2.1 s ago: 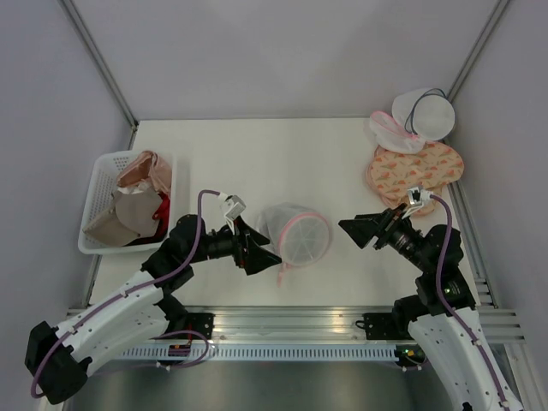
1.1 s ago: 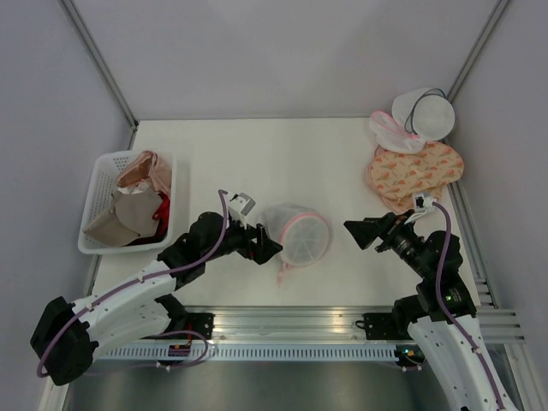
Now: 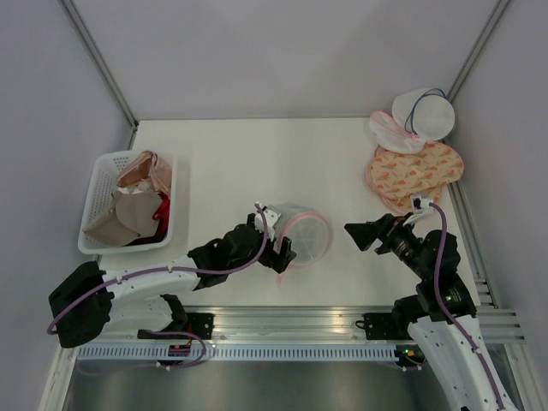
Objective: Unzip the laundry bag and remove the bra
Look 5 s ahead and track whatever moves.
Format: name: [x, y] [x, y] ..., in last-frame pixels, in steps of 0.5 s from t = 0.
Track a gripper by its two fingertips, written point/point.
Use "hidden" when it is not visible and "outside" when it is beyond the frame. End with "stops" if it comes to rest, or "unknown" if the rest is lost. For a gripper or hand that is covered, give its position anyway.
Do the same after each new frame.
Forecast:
white mesh laundry bag with pink trim: [295, 235] [290, 228] [288, 209] [284, 213] [288, 214] [286, 214] [283, 218] [283, 219] [289, 226] [288, 229] [289, 231]
robot's left gripper: [273, 237]/[295, 253] [282, 239]/[282, 239] [286, 219]/[286, 219] [276, 218]/[276, 218] [283, 217]/[283, 217] [280, 218]/[280, 218] [276, 218]/[276, 218] [275, 219]/[275, 219] [279, 225]/[279, 225] [280, 227]/[280, 227] [280, 230]/[280, 230]
robot's right gripper: [347, 224]/[365, 223] [347, 225]/[365, 224] [348, 227]/[367, 224] [340, 233]/[359, 231] [318, 241]/[336, 235] [289, 248]/[309, 236] [284, 247]/[298, 240] [282, 243]/[295, 237] [289, 239]/[297, 235] [286, 246]/[294, 242] [290, 250]/[290, 250]

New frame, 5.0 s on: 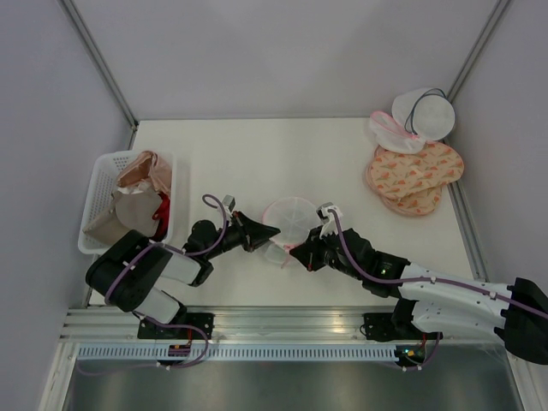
white mesh laundry bag with pink trim: [289, 231] [292, 224] [302, 224] [305, 230] [303, 231] [304, 231] [303, 233] [299, 231] [295, 227] [298, 222] [299, 222]
robot's left gripper: [280, 230]/[280, 230] [279, 224]/[279, 224] [276, 214]/[283, 212] [243, 213]/[259, 210] [242, 237]/[257, 231] [259, 245]/[274, 238] [278, 248]/[292, 240] [282, 236]/[282, 236] [274, 232]/[274, 232] [277, 220]/[277, 220] [248, 217]/[268, 210]
robot's right gripper: [291, 250]/[291, 250] [325, 244]/[325, 244] [330, 241]/[330, 241] [316, 247]/[316, 247] [297, 260]/[297, 260] [294, 259]/[294, 259] [293, 263]/[293, 263] [296, 262]/[296, 262] [328, 246]/[328, 246] [331, 238]/[331, 238] [314, 251]/[314, 251]

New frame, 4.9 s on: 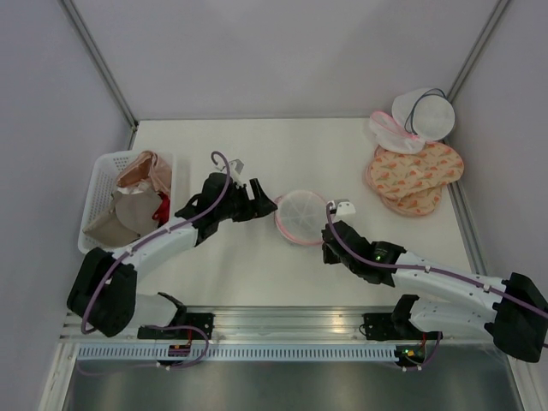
white mesh laundry bag with pink trim: [301, 219] [290, 231] [287, 234] [289, 230] [299, 223] [298, 218] [299, 232] [294, 236] [293, 231] [291, 225] [293, 232]
robot's left gripper: [256, 211]/[276, 207] [257, 233]/[274, 226] [271, 252]/[280, 245] [280, 238]/[280, 238] [284, 229]/[284, 229] [267, 223]/[285, 218] [274, 245]/[289, 238] [285, 237]/[285, 237] [282, 232]/[282, 232] [288, 205]/[304, 203] [261, 225]/[279, 223]
robot's right gripper: [324, 246]/[324, 246] [281, 261]/[281, 261] [279, 260]/[279, 260] [306, 254]/[306, 254] [330, 235]/[330, 235] [314, 240]/[314, 240] [285, 252]/[285, 252] [291, 259]/[291, 259] [318, 253]/[318, 253] [314, 247]/[314, 247] [284, 248]/[284, 248]

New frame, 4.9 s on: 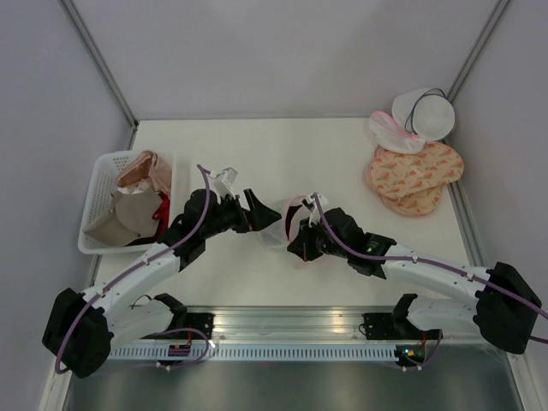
white mesh laundry bag with pink trim: [292, 229] [298, 246] [296, 248] [296, 248] [286, 242] [276, 244] [274, 245] [261, 250] [259, 250] [261, 244] [269, 234]
black bra: [289, 223] [285, 229] [287, 229] [287, 229] [281, 224] [279, 233] [279, 235] [276, 236] [278, 239] [281, 236] [288, 229]
robot's left gripper: [262, 217]/[280, 215] [256, 244]/[274, 239] [254, 245]/[271, 240] [253, 246]/[270, 241] [248, 247]/[265, 242] [238, 241]/[255, 236] [235, 241]/[252, 235] [228, 234]/[243, 228] [257, 248]/[276, 248] [265, 235]/[288, 237] [281, 230]/[282, 231]
robot's right gripper: [288, 248]/[288, 248] [268, 252]/[286, 244] [316, 236]/[341, 237] [322, 259]/[336, 259] [312, 254]/[312, 254] [285, 266]/[285, 266] [262, 301]/[263, 291] [258, 300]/[260, 284] [301, 230]/[324, 227] [314, 236]/[337, 234] [314, 241]/[336, 238]

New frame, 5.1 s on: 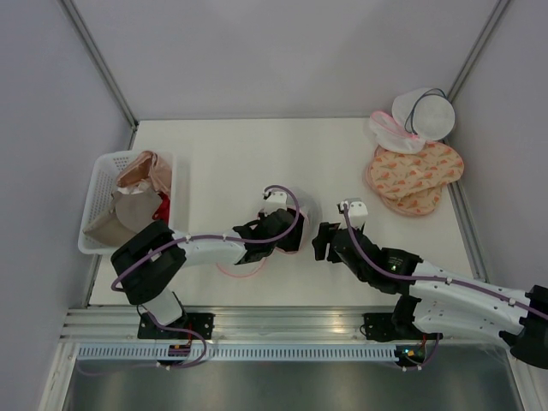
white mesh laundry bag with pink trim: [270, 232] [272, 230] [270, 234] [265, 241] [278, 260] [282, 259] [279, 260] [276, 261] stops
black bra: [289, 228] [287, 229] [285, 233] [285, 238] [291, 247] [226, 196] [183, 180] [147, 170] [134, 170] [147, 176] [148, 177]
robot's left gripper: [282, 230]/[282, 230] [282, 230]/[282, 230] [280, 234]/[280, 234] [280, 240]/[280, 240] [284, 248]/[284, 248] [217, 200]/[217, 200] [176, 158]/[176, 158] [113, 143]/[113, 143] [101, 155]/[101, 155] [151, 188]/[151, 188] [138, 180]/[158, 160]
robot's right gripper: [314, 241]/[336, 238] [310, 241]/[332, 238] [302, 238]/[317, 236] [317, 230]/[317, 230] [330, 227]/[330, 227] [333, 232]/[333, 232] [327, 236]/[327, 236] [322, 239]/[322, 239] stops

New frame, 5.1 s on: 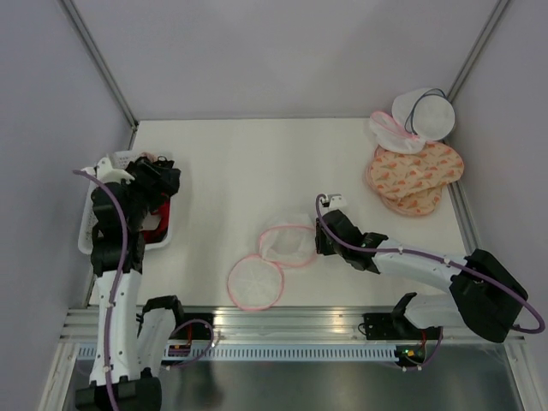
white mesh laundry bag with pink trim: [273, 261] [273, 261] [275, 260] [268, 261] [261, 262] [264, 260] [263, 260] [262, 258] [267, 247] [280, 227] [281, 228]
robot's left gripper: [158, 186]/[179, 171] [199, 209]/[219, 205] [182, 214]/[204, 206] [172, 217]/[196, 208] stops
robot's right gripper: [316, 241]/[322, 240] [284, 265]/[302, 252] [249, 307]/[260, 289] [241, 314]/[248, 300] [243, 307]/[243, 307] [237, 275]/[241, 270] [242, 316]/[246, 308] [239, 311]/[243, 303] [240, 298]/[244, 291] [248, 267]/[252, 262] [252, 266]/[252, 266]

